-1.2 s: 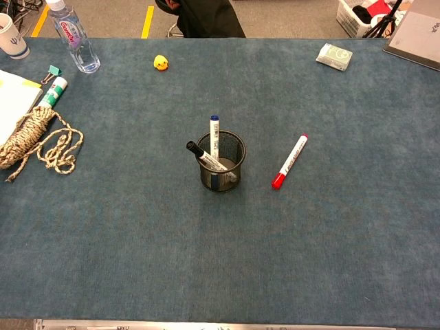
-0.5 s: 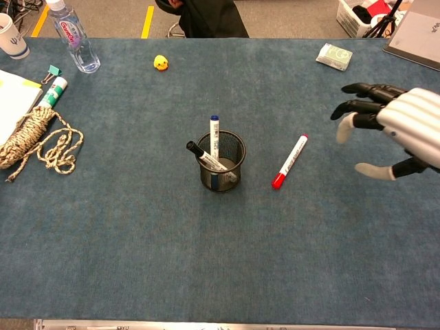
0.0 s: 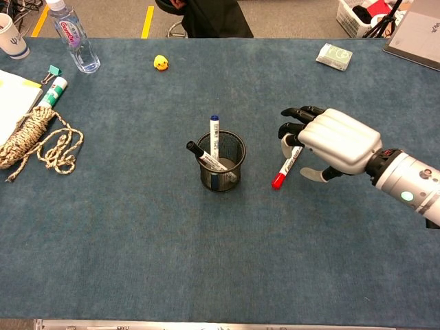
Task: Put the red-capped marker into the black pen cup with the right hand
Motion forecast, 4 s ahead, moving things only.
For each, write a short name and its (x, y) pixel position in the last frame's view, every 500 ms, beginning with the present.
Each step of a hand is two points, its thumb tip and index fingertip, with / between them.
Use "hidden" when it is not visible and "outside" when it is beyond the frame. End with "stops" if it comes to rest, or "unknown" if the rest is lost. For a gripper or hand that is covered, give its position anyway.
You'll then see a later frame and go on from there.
red-capped marker: (289, 162) (289, 162) (291, 162) (295, 161) (288, 147) (274, 124) (233, 134) (220, 153) (224, 163)
right hand: (301, 171)/(287, 157) (296, 177)/(284, 165) (293, 180)/(282, 169) (292, 178)/(285, 170) (286, 160)/(280, 151) (275, 133)/(268, 120) (235, 143)/(227, 128) (224, 152)/(204, 106) (298, 134)/(277, 64)

